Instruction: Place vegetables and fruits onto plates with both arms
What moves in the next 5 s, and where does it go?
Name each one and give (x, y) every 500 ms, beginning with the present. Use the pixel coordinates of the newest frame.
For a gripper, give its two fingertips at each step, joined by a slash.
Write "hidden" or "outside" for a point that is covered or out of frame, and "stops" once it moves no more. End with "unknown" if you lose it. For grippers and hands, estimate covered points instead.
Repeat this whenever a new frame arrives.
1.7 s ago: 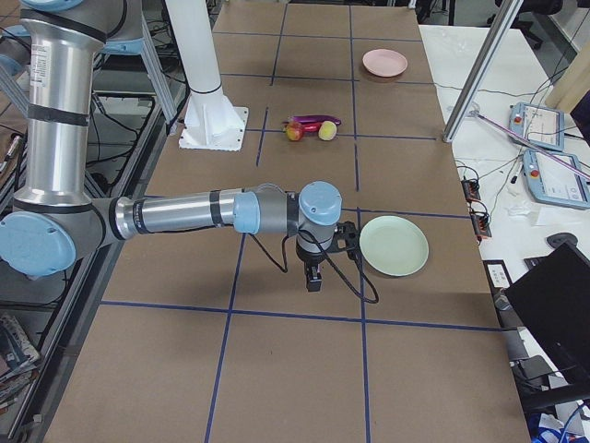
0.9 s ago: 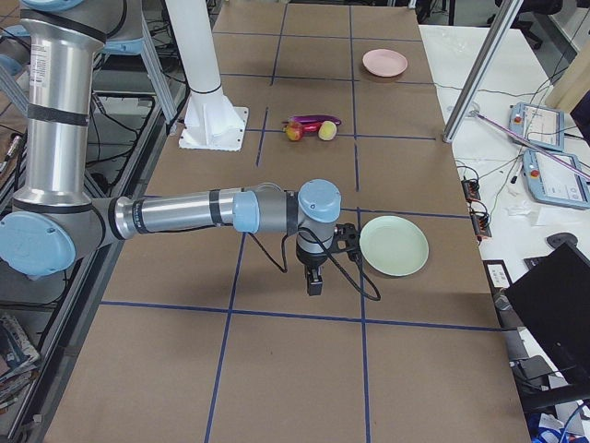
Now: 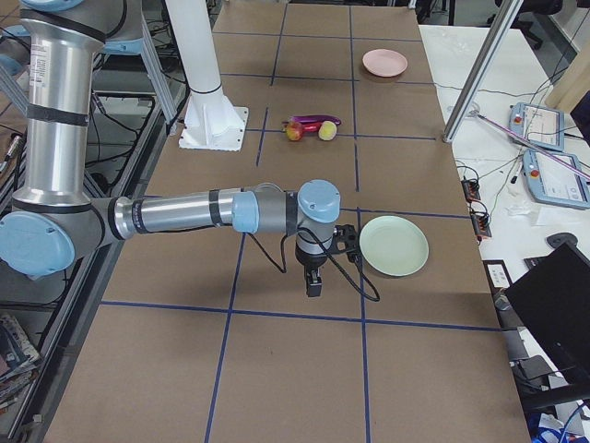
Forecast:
red-yellow pomegranate: (294, 131) (294, 131) (294, 131) (294, 131) (294, 131) (294, 131) (294, 131) (294, 131) (304, 139) (325, 156) (346, 173)
robot's right gripper: (306, 262)/(311, 292) (306, 262)/(311, 293) (307, 259)/(312, 290) (319, 219)/(322, 247) (329, 152)/(328, 173) (313, 120)/(308, 136) (304, 117)/(298, 131) (301, 122)/(296, 136) (302, 127)/(297, 138) (314, 126)/(308, 138) (352, 163)/(351, 177)

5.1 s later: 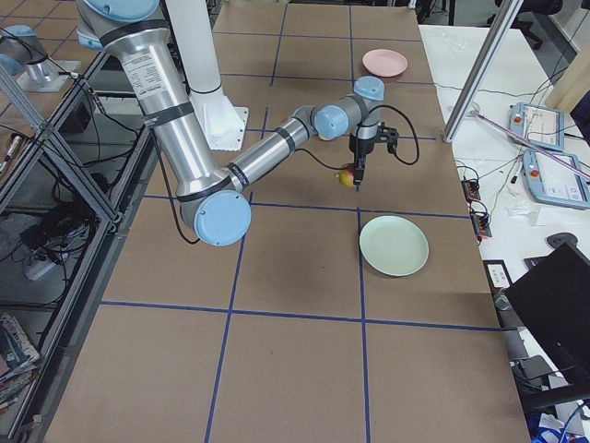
red-yellow pomegranate: (348, 175) (370, 210) (391, 245) (401, 244) (404, 227) (395, 226) (387, 228) (384, 236) (383, 243) stops
purple eggplant: hidden hidden (313, 120) (313, 120) (313, 120) (313, 119) (319, 113) (350, 88) (377, 64) (386, 51) (387, 55)
robot's left gripper: outside (341, 24)/(340, 30) (332, 65)/(332, 73) (317, 95)/(315, 105) (313, 106)/(311, 116) (313, 112)/(311, 120) (312, 116)/(311, 121) (335, 102)/(335, 106) (377, 57)/(377, 61) (383, 51)/(384, 55) (385, 45)/(387, 55)
robot's right gripper: (358, 171)/(357, 185) (388, 220)/(390, 236) (393, 228)/(396, 247) (393, 221)/(397, 242) (392, 218)/(396, 239) (392, 217)/(396, 238) (392, 216)/(396, 237) (389, 195)/(391, 215) (369, 143)/(365, 162) (347, 120)/(341, 137) (339, 117)/(332, 133)

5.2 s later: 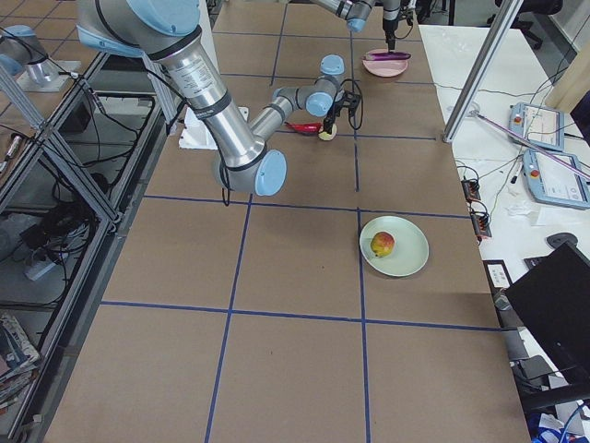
pale yellow peach: (327, 130) (330, 130) (332, 130) (358, 145) (379, 179) (397, 216) (411, 246) (409, 249) stops
red chili pepper: (304, 126) (304, 126) (304, 126) (304, 126) (303, 126) (302, 126) (303, 123) (314, 113) (324, 103) (354, 81) (381, 62)
robot's left gripper: (386, 43)/(388, 54) (388, 42)/(391, 52) (379, 57)/(383, 65) (349, 83)/(355, 89) (330, 103)/(334, 112) (316, 117)/(318, 127) (314, 119)/(315, 128) (314, 122)/(315, 126) (334, 100)/(336, 103) (373, 63)/(375, 66) (392, 55)/(394, 58)
robot's right gripper: (336, 118)/(329, 133) (330, 123)/(322, 138) (333, 124)/(325, 137) (361, 136)/(354, 149) (398, 183)/(394, 197) (416, 225)/(414, 239) (413, 238)/(411, 251) (411, 229)/(409, 245) (409, 200)/(408, 217) (388, 168)/(384, 188) (372, 156)/(365, 175)

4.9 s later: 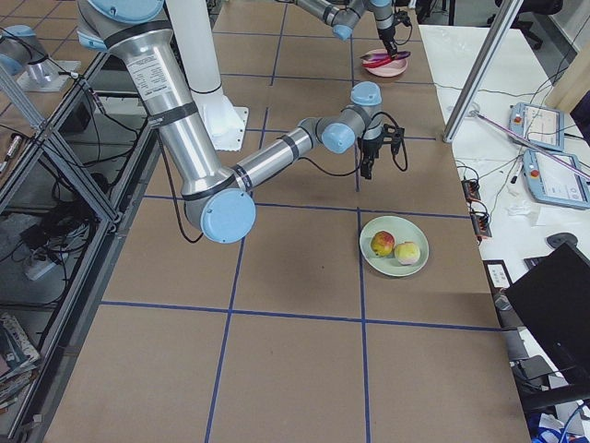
robot's left gripper: (390, 55)/(392, 59) (396, 52)/(400, 58) (390, 40)/(395, 50) (369, 26)/(372, 35) (353, 6)/(351, 15) outside outside outside outside stops
robot's right gripper: (374, 158)/(367, 177) (367, 154)/(359, 173) (366, 174)/(359, 194) (354, 211)/(348, 238) (334, 233)/(330, 264) (321, 251)/(319, 282) (313, 256)/(312, 287) (297, 256)/(295, 287) (283, 255)/(283, 284) (285, 251)/(285, 281) (301, 251)/(304, 282)

